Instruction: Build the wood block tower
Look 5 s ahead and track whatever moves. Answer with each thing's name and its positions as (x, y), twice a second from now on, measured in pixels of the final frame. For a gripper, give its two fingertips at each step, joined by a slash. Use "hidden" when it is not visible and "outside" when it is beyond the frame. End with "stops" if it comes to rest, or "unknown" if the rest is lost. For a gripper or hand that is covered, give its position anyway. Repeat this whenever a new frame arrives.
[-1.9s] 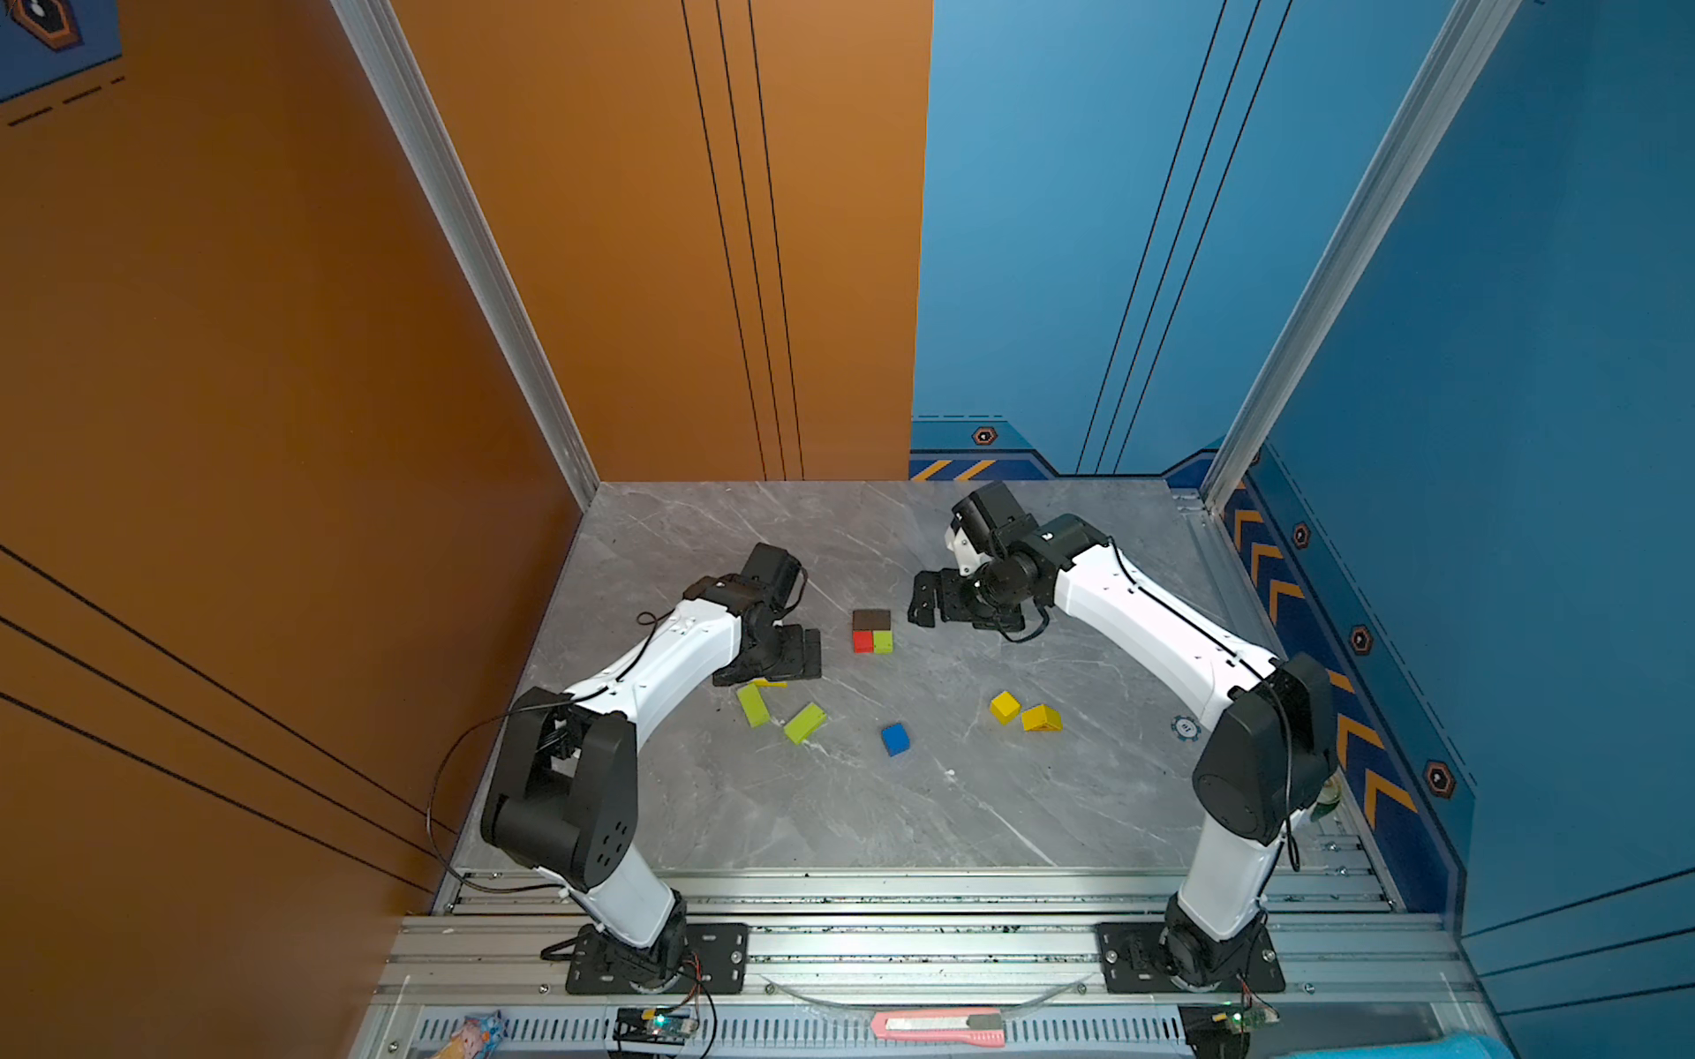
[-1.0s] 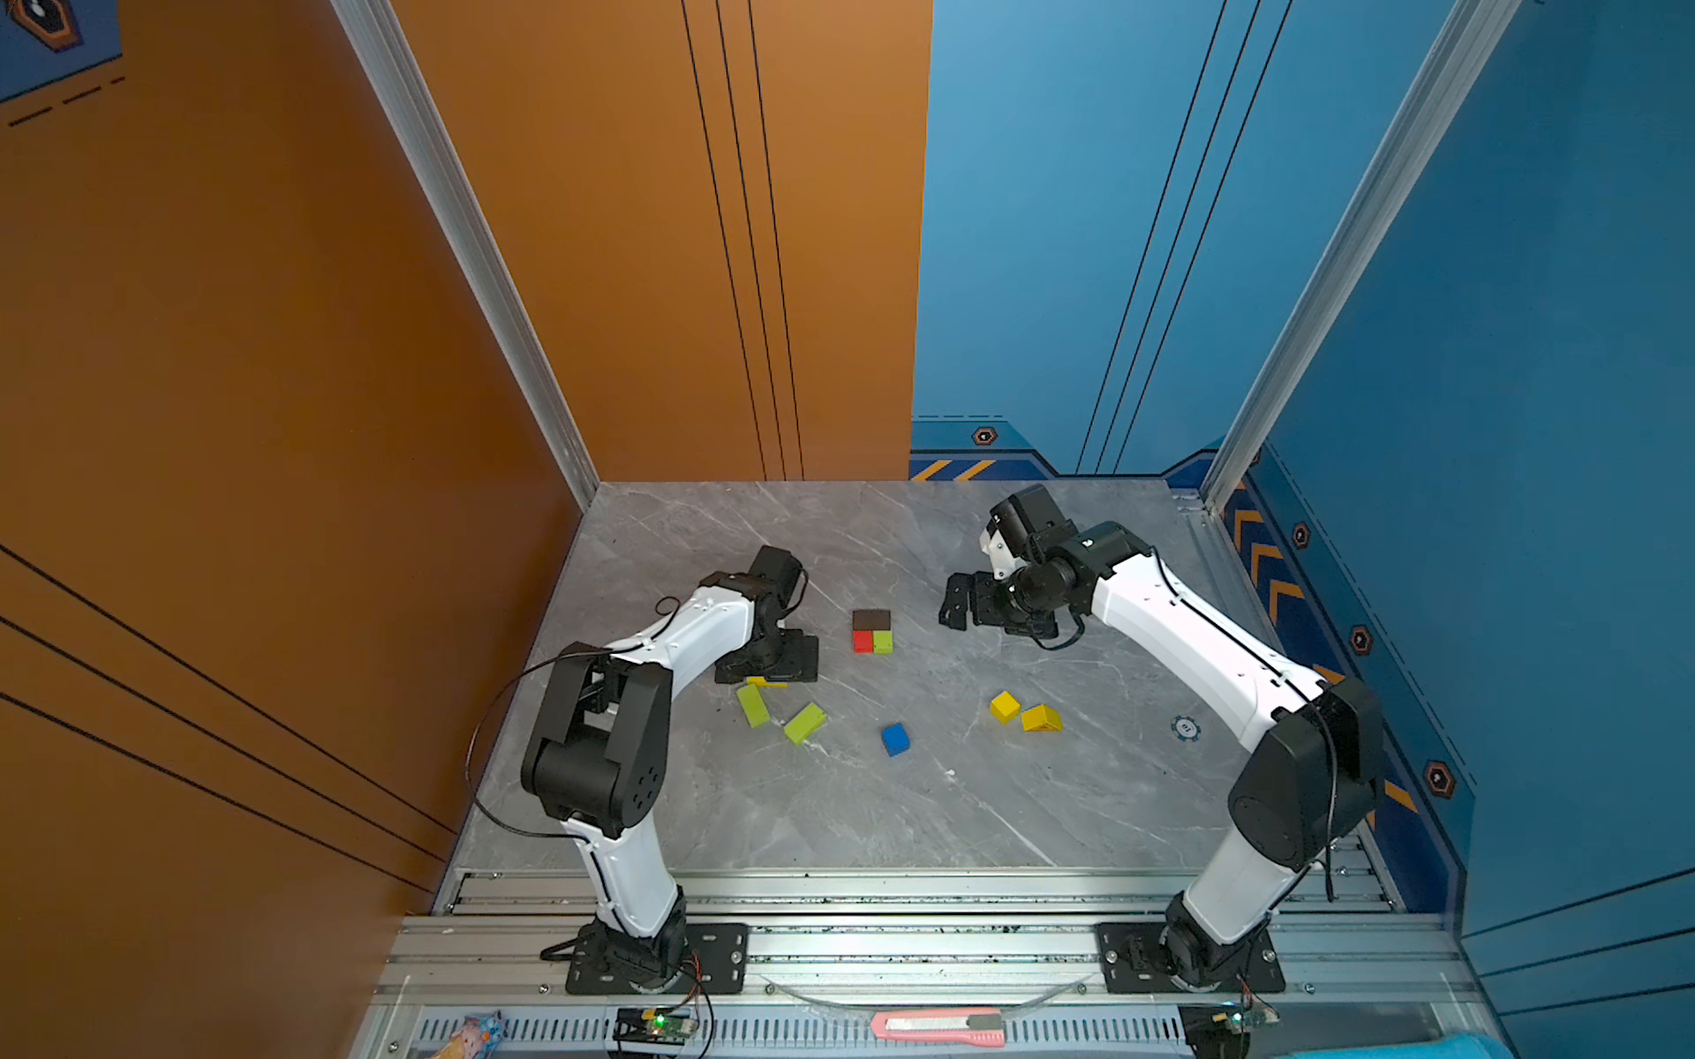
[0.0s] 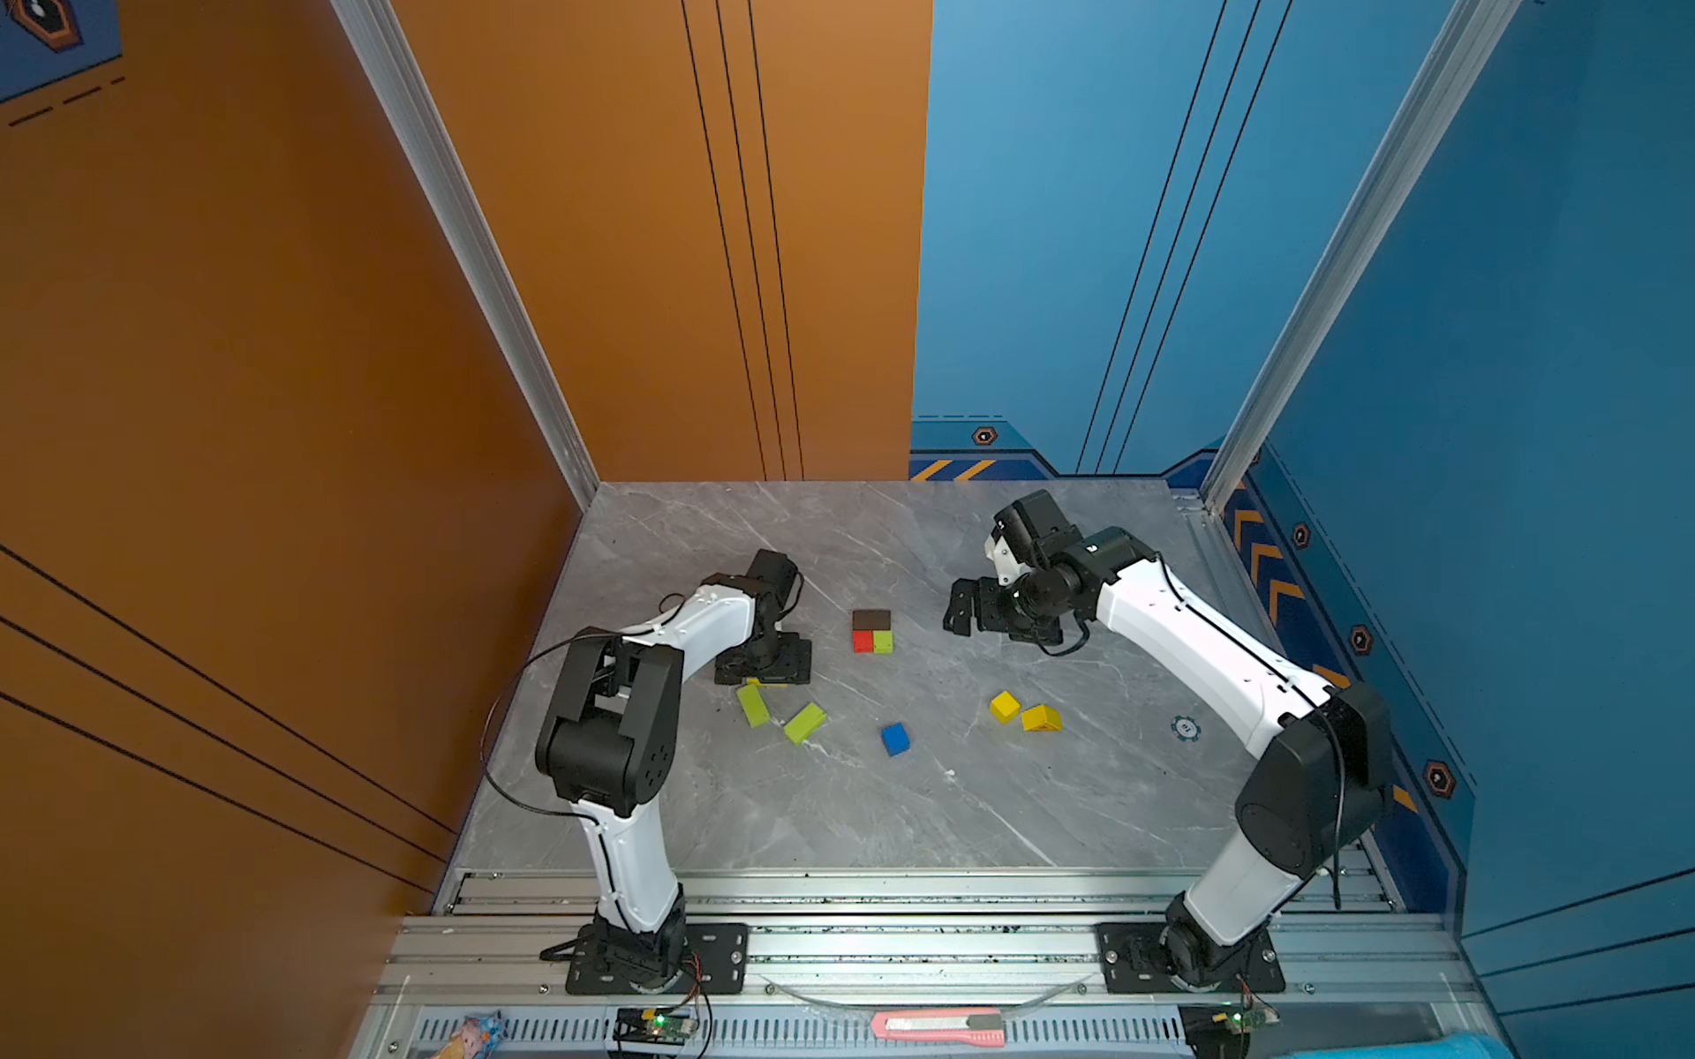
yellow rectangular block: (765, 680) hidden hidden hidden hidden hidden hidden (869, 635) stops
robot's left gripper: (743, 680)/(799, 679) (746, 681)/(795, 680) (753, 678)/(789, 677) (763, 672)/(801, 671) (815, 634)/(854, 632) (856, 635)/(894, 635) stops
robot's right gripper: (946, 625)/(1009, 633) (946, 625)/(1009, 633) (946, 625)/(1009, 633) (948, 629)/(1011, 637) (971, 631)/(1036, 641) (1002, 622)/(1068, 636) (1023, 630)/(1090, 646) (1026, 629)/(1093, 646) (1031, 626)/(1098, 644) (1042, 626)/(1109, 646) (1047, 628)/(1113, 650)

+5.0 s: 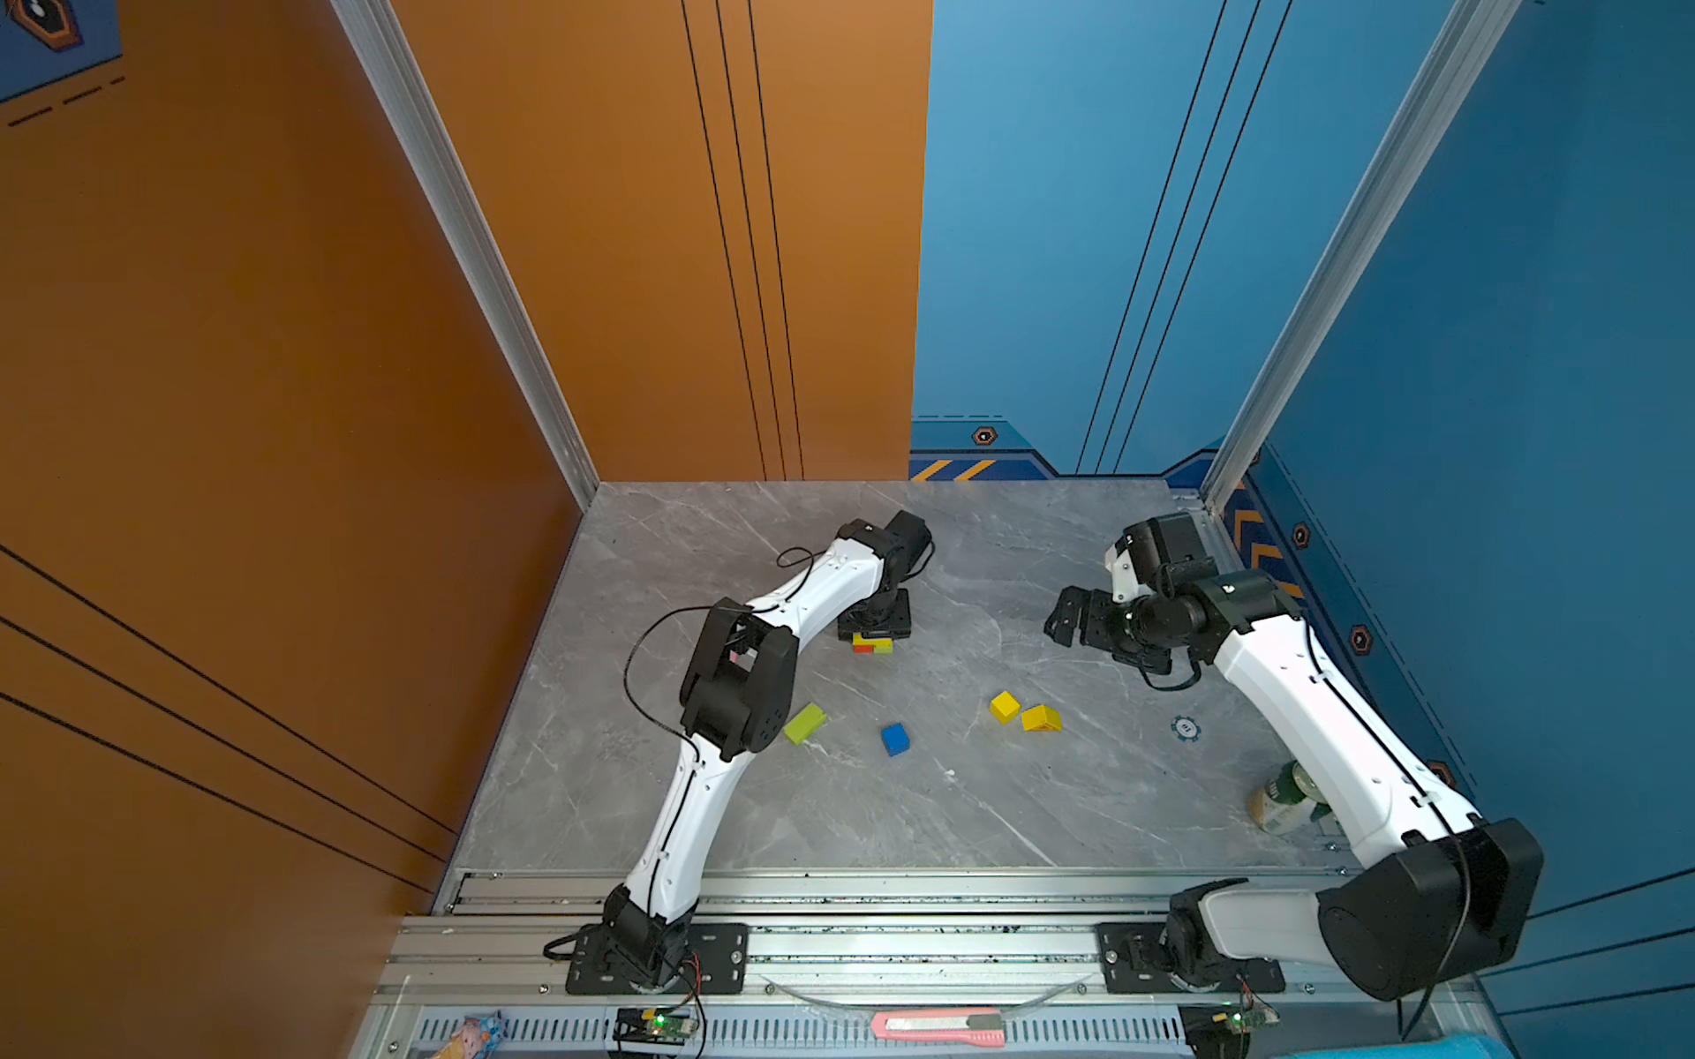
robot's left gripper: (855, 638)/(890, 636) (851, 634)/(895, 632) (850, 633)/(896, 630) (845, 606)/(895, 602) (810, 592)/(864, 587) (756, 591)/(821, 587) (794, 646)/(854, 642) (842, 650)/(896, 649) (853, 639)/(906, 638) stops
robot's right gripper: (1047, 628)/(1113, 650) (1048, 628)/(1113, 650) (1049, 634)/(1115, 656) (1041, 620)/(1105, 641) (1008, 620)/(1071, 635) (954, 610)/(1017, 620) (953, 618)/(1018, 625) (1016, 618)/(1084, 632) (1038, 616)/(1106, 635) stops

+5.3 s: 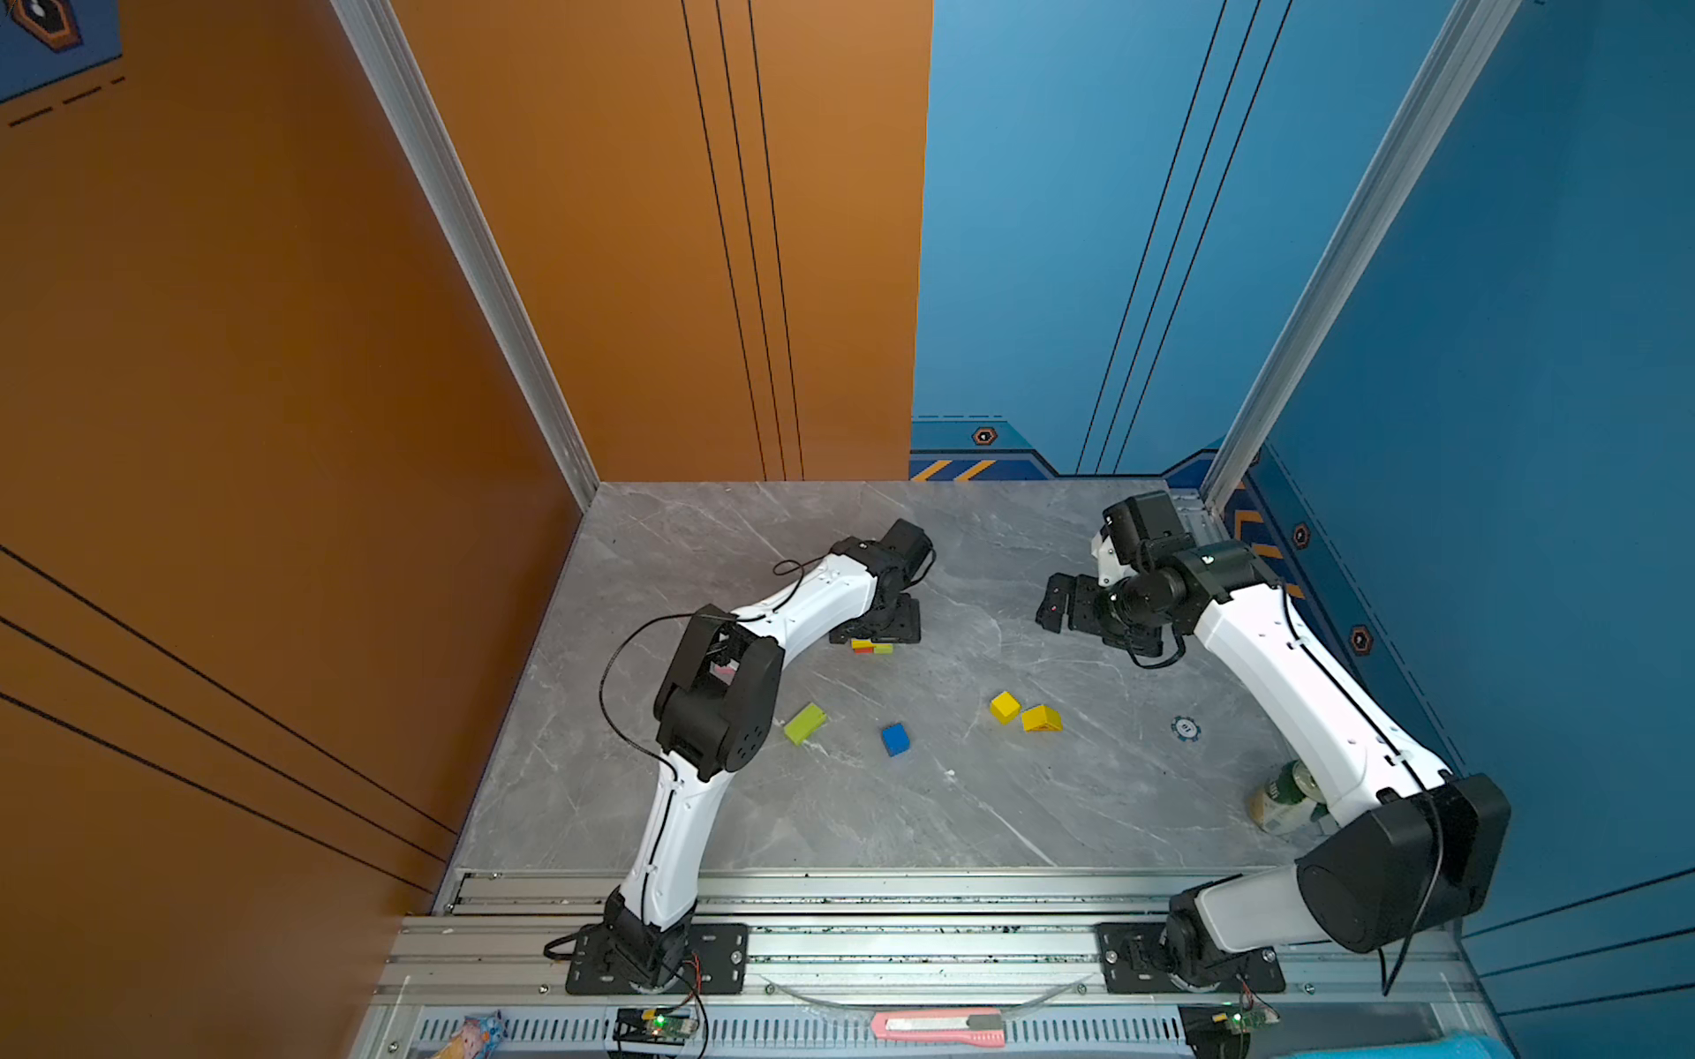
robot's left gripper: (850, 635)/(902, 634) (851, 636)/(900, 635) (851, 638)/(900, 637) (852, 638)/(900, 637) (853, 640)/(899, 639) (854, 640)/(898, 639) (852, 637)/(900, 637) (851, 615)/(902, 613) (804, 593)/(871, 586) (743, 608)/(814, 603) (691, 627)/(764, 618)
robot's right gripper: (1039, 618)/(1107, 637) (1040, 618)/(1108, 636) (1041, 618)/(1109, 636) (1041, 620)/(1109, 639) (1043, 620)/(1110, 639) (1048, 621)/(1116, 640) (1048, 622)/(1114, 641) (1045, 622)/(1111, 641) (1031, 635)/(1098, 650) (981, 638)/(1049, 646) (937, 653)/(1009, 657)

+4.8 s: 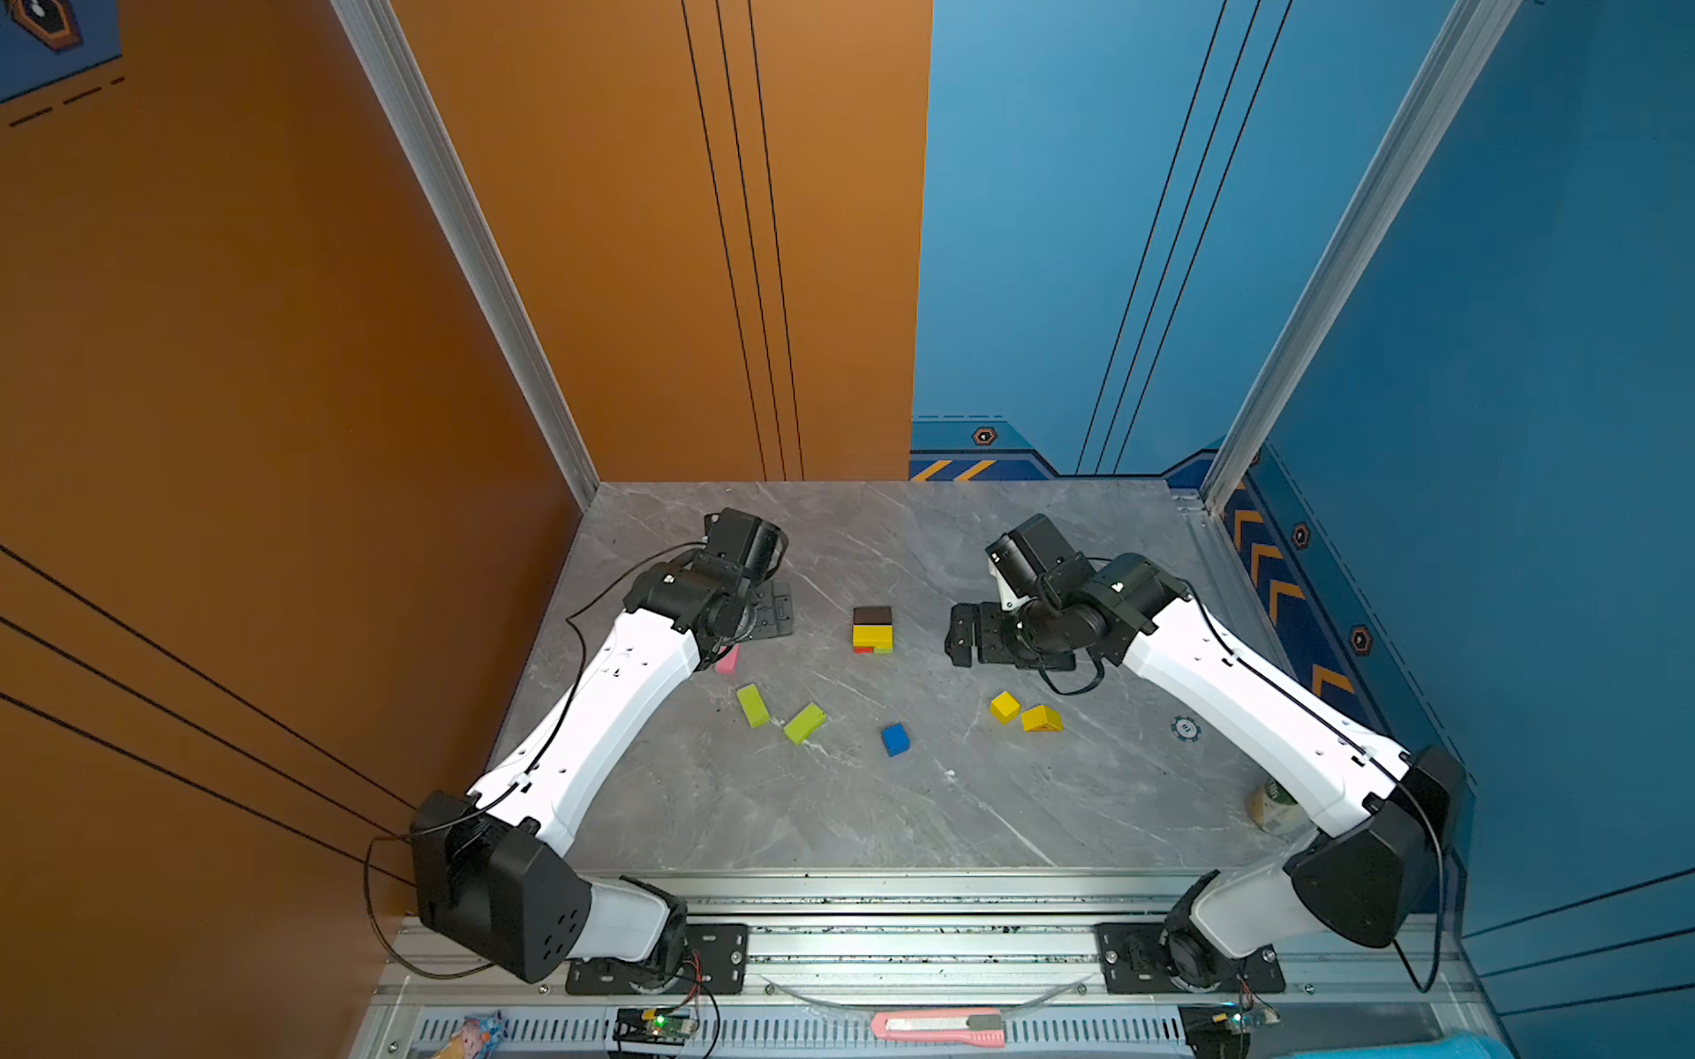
robot's left gripper: (703, 620)/(775, 611) (656, 641)/(728, 622) (660, 669)/(728, 649) (674, 669)/(736, 659) (681, 658)/(740, 654) (696, 645)/(752, 643) (705, 654)/(756, 655) (710, 657)/(752, 658) (721, 659)/(744, 659) (723, 659)/(744, 659) (730, 637)/(746, 636)
robot's right gripper: (948, 647)/(1019, 651) (914, 649)/(988, 650) (920, 638)/(992, 636) (920, 637)/(988, 636) (923, 632)/(993, 632) (932, 610)/(1000, 611) (934, 607)/(1001, 609) (938, 620)/(1005, 622) (941, 623)/(1008, 624) (945, 625)/(1012, 628) (952, 606)/(1016, 614)

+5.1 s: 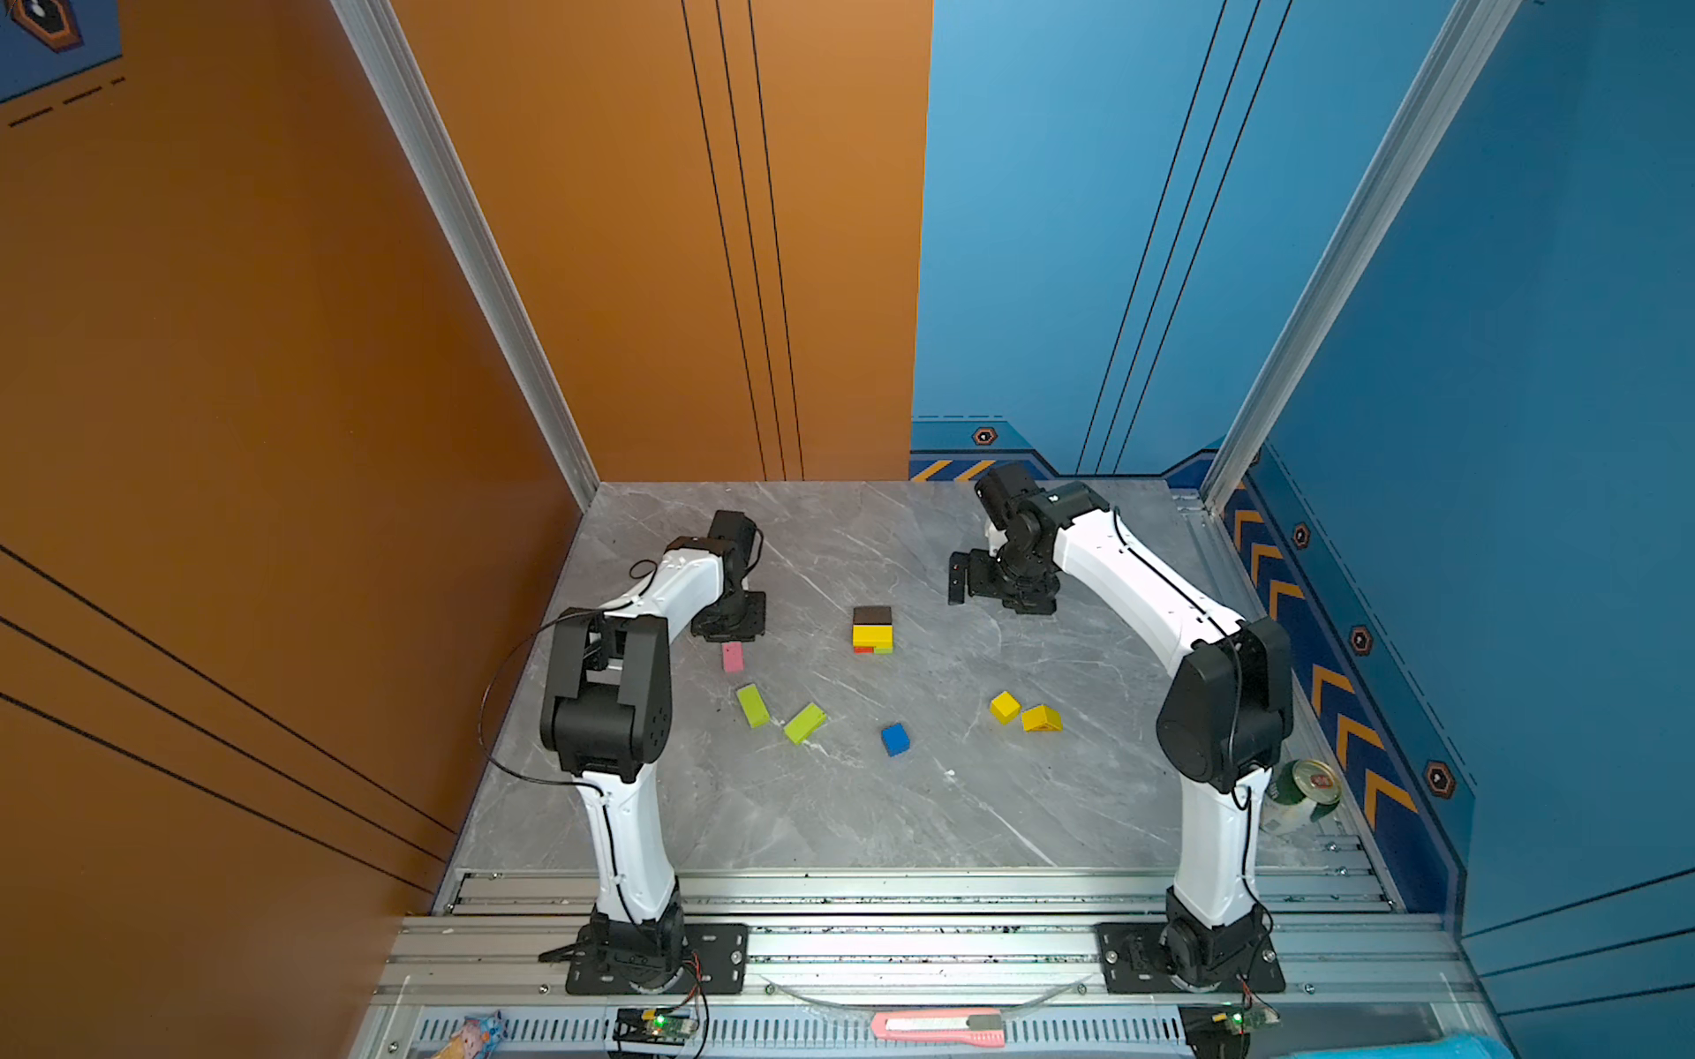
pink rectangular block: (731, 654) (731, 654) (731, 654) (735, 651) (744, 644) (753, 637) (787, 628) (826, 619) (859, 613) stops
robot's left gripper: (731, 638)/(747, 637) (721, 655)/(754, 653) (723, 658)/(740, 656) (722, 659)/(741, 656) (723, 658)/(740, 656) (739, 648)/(756, 645) (798, 612)/(815, 612) (850, 611)/(867, 610) (856, 617)/(873, 616) stops
robot's right gripper: (951, 601)/(1014, 610) (946, 603)/(1010, 612) (947, 611)/(1012, 618) (963, 614)/(1030, 619) (974, 615)/(1042, 622) (980, 622)/(1048, 629) (1009, 633)/(1079, 645) (1034, 616)/(1104, 634) stops

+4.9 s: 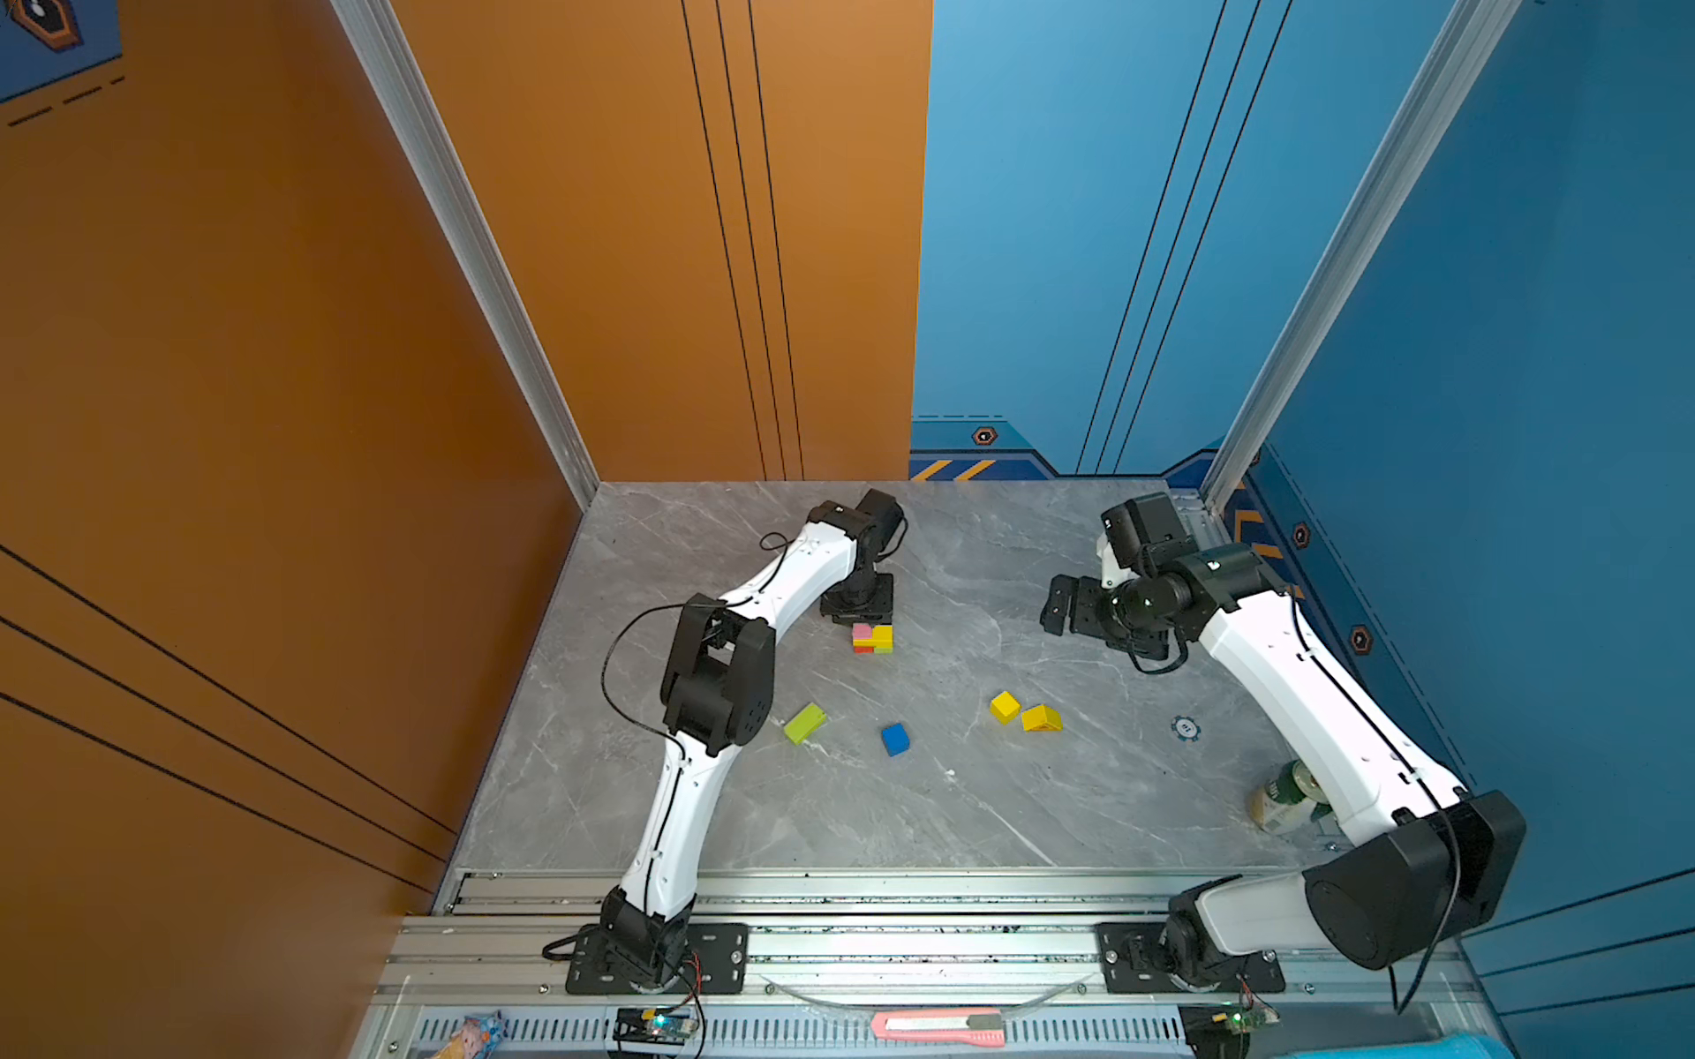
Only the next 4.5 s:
robot's left gripper: (857, 624)/(874, 624) (852, 624)/(880, 625) (854, 622)/(883, 622) (854, 627)/(878, 627) (856, 625)/(877, 624) (846, 619)/(875, 618) (807, 593)/(845, 590) (764, 669)/(807, 667) (777, 702)/(820, 708) (785, 712)/(829, 725)
robot's right gripper: (1043, 619)/(1113, 638) (1044, 623)/(1114, 643) (1045, 624)/(1115, 643) (1050, 626)/(1121, 647) (1052, 627)/(1123, 647) (1052, 630)/(1123, 650) (1026, 630)/(1097, 645) (964, 641)/(1034, 645) (958, 625)/(1026, 632) (1012, 632)/(1080, 646)

